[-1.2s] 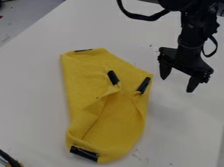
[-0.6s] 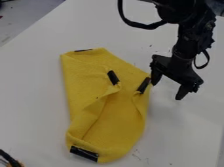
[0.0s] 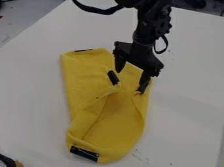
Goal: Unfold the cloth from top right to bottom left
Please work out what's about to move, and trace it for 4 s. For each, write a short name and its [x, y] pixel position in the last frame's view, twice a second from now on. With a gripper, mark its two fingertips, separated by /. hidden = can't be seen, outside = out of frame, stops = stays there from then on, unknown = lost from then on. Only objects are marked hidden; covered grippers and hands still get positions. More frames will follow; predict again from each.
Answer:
yellow cloth with black tape: [106, 104] [106, 104] [106, 104] [105, 105] [101, 107] [85, 108] [72, 109] [67, 109] [67, 109]
black robot gripper: [118, 72]/[141, 85] [108, 74]/[130, 85] [108, 76]/[122, 83] [106, 75]/[114, 78] [84, 69]/[89, 71] [38, 75]/[43, 77] [8, 92]/[13, 94] [1, 106]/[6, 108] outside

